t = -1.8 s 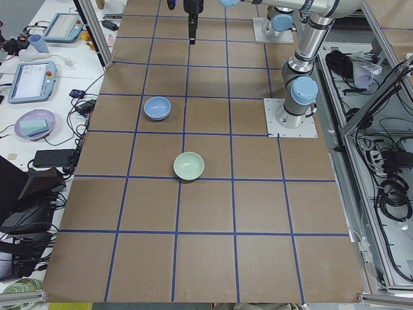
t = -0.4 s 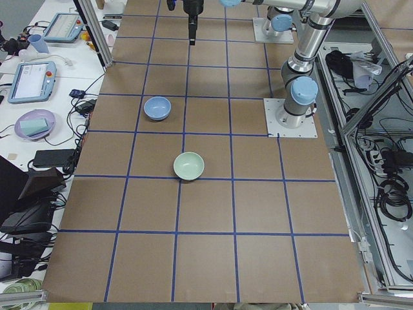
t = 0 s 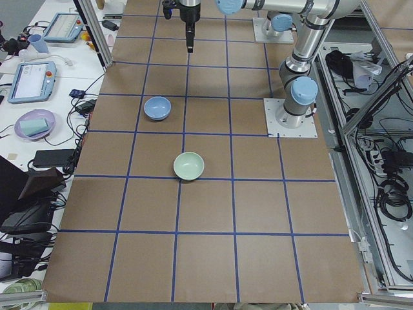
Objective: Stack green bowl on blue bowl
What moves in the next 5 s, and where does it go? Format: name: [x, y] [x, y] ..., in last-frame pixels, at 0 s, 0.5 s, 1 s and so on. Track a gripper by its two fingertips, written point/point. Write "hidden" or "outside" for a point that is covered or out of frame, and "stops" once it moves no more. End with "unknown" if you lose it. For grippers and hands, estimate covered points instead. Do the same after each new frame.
black robot gripper: [190, 53]/[190, 47] [189, 87]/[189, 79] [187, 120]/[187, 112] [185, 153]/[186, 143] [186, 174]/[186, 163] [186, 189]/[187, 177] [186, 188]/[187, 177] [187, 187]/[187, 177] [187, 184]/[188, 178] stops

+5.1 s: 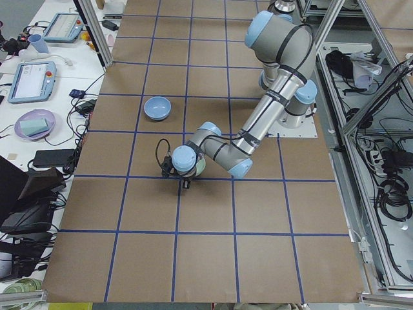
green bowl: [190, 164] [191, 162] [187, 153] [176, 136] [164, 115] [156, 101] [156, 104] [157, 106] stops
black robot gripper: [187, 181]/[187, 178] [188, 179]/[188, 177] [183, 170]/[183, 168] [172, 152]/[173, 149] [160, 130]/[161, 128] [153, 115]/[153, 113] [153, 116]/[154, 114] [154, 118]/[155, 116] [154, 119]/[155, 114] [154, 119]/[155, 113] [154, 118]/[155, 110]

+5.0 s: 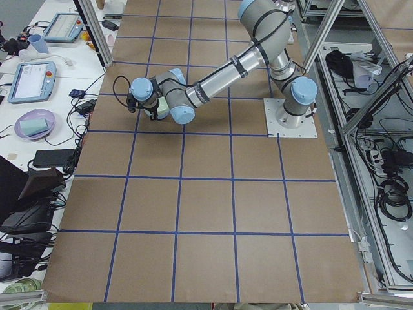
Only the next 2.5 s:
black robot gripper: [154, 119]/[155, 111] [157, 104]/[157, 96] [160, 88]/[160, 82] [169, 74]/[168, 68] [180, 61]/[180, 55] [190, 48]/[190, 43]

